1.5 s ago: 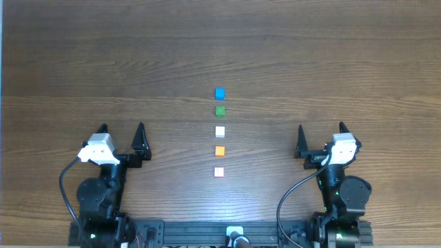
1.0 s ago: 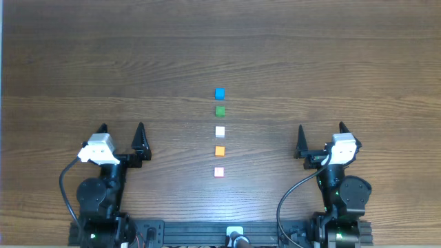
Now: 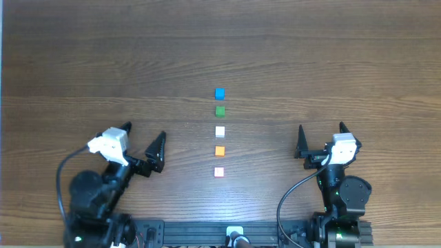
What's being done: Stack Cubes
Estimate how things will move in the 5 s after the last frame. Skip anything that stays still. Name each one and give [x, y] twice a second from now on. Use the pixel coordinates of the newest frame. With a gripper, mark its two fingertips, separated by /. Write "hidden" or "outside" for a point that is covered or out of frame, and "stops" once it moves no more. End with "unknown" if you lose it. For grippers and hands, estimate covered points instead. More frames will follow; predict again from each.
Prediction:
left gripper: [130, 123]/[164, 132] [158, 139]/[193, 145] [186, 155]/[221, 158] [201, 167]/[237, 167] [201, 170]/[236, 169] [203, 172]/[236, 172] [214, 172]/[225, 172] [215, 168]/[225, 168] [218, 149]/[229, 149] [215, 129]/[226, 129] [214, 127]/[225, 127]

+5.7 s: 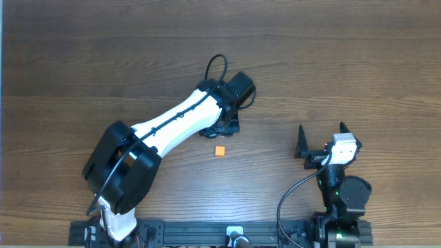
left gripper: [215, 128]/[225, 128] [215, 128]/[225, 128] [215, 129]/[225, 129] [205, 129]/[236, 129] [206, 137]/[234, 137] [207, 146]/[233, 146] [209, 151]/[230, 151] [212, 151]/[228, 151] [214, 151]/[225, 151] [222, 132]/[233, 132] [219, 121]/[230, 121]

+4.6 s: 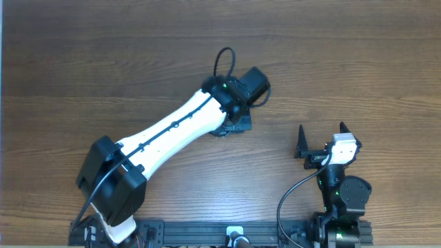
left gripper: [225, 126]/[236, 126] [218, 120]/[229, 120] [218, 121]/[228, 121] [217, 122]/[228, 122] [217, 124]/[227, 124] stops

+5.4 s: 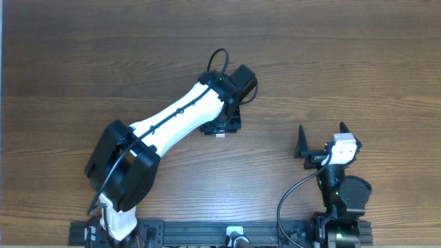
left gripper: [214, 126]/[226, 126] [180, 90]/[198, 89] [145, 54]/[169, 51] [108, 76]/[141, 72] [83, 124]/[125, 121] [107, 119]/[147, 127] [112, 120]/[151, 128] [117, 120]/[154, 129] stops
right gripper: [300, 125]/[342, 122] [300, 125]/[342, 122] [300, 125]/[342, 122] [300, 125]/[342, 122] [300, 125]/[342, 122] [300, 125]/[342, 122] [300, 125]/[342, 122] [300, 125]/[342, 122] [300, 124]/[341, 120] [299, 123]/[341, 118] [300, 105]/[342, 101]

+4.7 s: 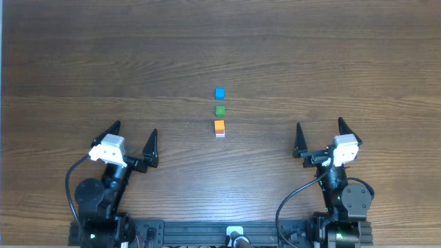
right gripper: [298, 123]/[340, 117] [301, 93]/[343, 90] [285, 82]/[325, 82] [227, 90]/[265, 90] [200, 96]/[238, 95] [200, 107]/[238, 105] [201, 109]/[238, 108] [206, 110]/[232, 110] [212, 111]/[226, 111] stops

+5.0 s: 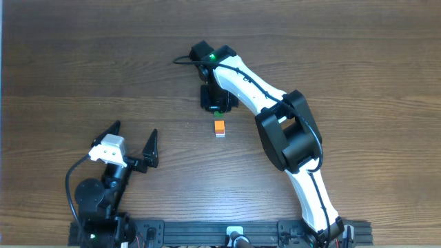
green cube: [219, 112] hidden hidden hidden hidden hidden hidden hidden hidden hidden [219, 123]
right gripper: [214, 112]/[224, 112] [218, 93]/[228, 93] [214, 116]/[224, 116] [214, 120]/[224, 120] [214, 121]/[224, 121] [214, 122]/[224, 122] [214, 123]/[224, 123] [214, 123]/[225, 123] [210, 116]/[228, 115] [205, 103]/[234, 102] [201, 93]/[238, 92]

